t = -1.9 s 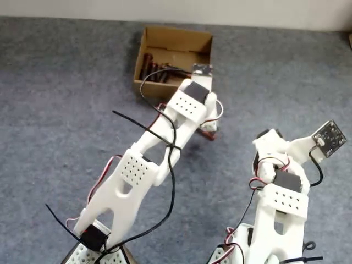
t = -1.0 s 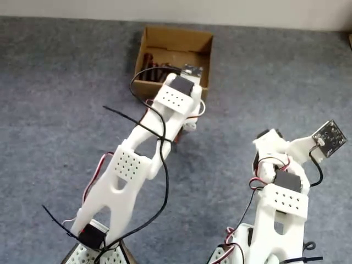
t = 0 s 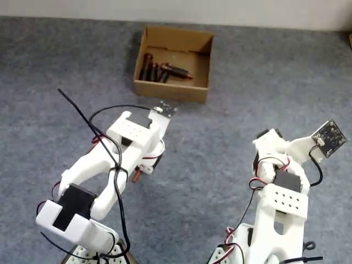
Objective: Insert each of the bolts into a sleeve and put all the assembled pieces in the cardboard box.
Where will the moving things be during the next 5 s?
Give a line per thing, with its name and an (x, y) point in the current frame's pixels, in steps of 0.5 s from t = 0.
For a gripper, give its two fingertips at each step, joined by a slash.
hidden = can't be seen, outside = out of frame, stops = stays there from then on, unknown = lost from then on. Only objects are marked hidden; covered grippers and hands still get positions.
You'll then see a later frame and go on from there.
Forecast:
copper bolt: (140, 169) (142, 169) (144, 168) (142, 165) (141, 139) (143, 124) (147, 126) (150, 129) (153, 131) (158, 136) (158, 137)
black sleeve: (273, 138) (272, 138) (271, 137) (260, 137) (225, 140) (189, 151) (168, 156) (163, 148) stops
left gripper: (140, 160)/(147, 163) (142, 160)/(149, 164) (144, 160)/(151, 164) (142, 156)/(150, 160) (138, 133)/(148, 136) (137, 120)/(150, 122) (140, 120)/(154, 122) (143, 122)/(157, 124) (143, 124)/(159, 127) (147, 128)/(163, 132) (148, 128)/(163, 131)
right gripper: (260, 137)/(268, 131) (259, 137)/(267, 131) (257, 137)/(266, 131) (247, 139)/(255, 132) (215, 140)/(225, 137) (182, 152)/(194, 148) (161, 158)/(172, 150) (157, 150)/(168, 141) stops

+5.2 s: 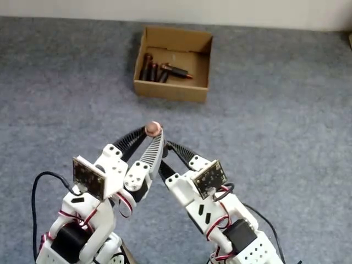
copper bolt: (157, 136) (160, 137) (163, 142) (176, 140) (189, 123) (183, 102) (177, 80) (174, 64) (172, 59) (171, 69) (171, 73)
black sleeve: (163, 148) (163, 148) (164, 148) (175, 143) (189, 127) (183, 105) (177, 84) (174, 67) (172, 63) (171, 75) (170, 79)
left gripper: (147, 128)/(162, 130) (150, 127)/(167, 133) (136, 127)/(156, 133) (124, 129)/(139, 132) (123, 131)/(126, 132) (123, 133)/(126, 133) (124, 134)/(126, 135) (124, 135)/(127, 135) (124, 135)/(127, 135) (124, 135)/(127, 135) (118, 133)/(120, 134)
right gripper: (157, 150)/(168, 141) (157, 150)/(169, 141) (157, 149)/(171, 140) (168, 142)/(183, 136) (181, 125)/(197, 121) (176, 103)/(190, 100) (170, 81)/(184, 78) (167, 65)/(180, 62) (165, 61)/(177, 57) (163, 67)/(176, 63) (173, 91)/(178, 89)

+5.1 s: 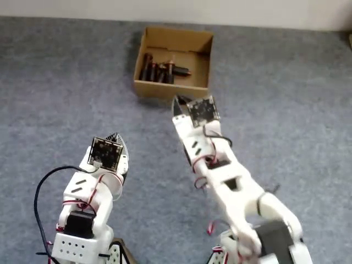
left gripper: (116, 133)/(119, 134) (116, 133)/(119, 134) (115, 135)/(118, 135) (112, 153)/(114, 154) (101, 184)/(104, 184) stops
right gripper: (175, 97)/(178, 96) (193, 124)/(196, 122) (208, 148)/(211, 146) (213, 169)/(216, 167) (213, 185)/(216, 183) stops

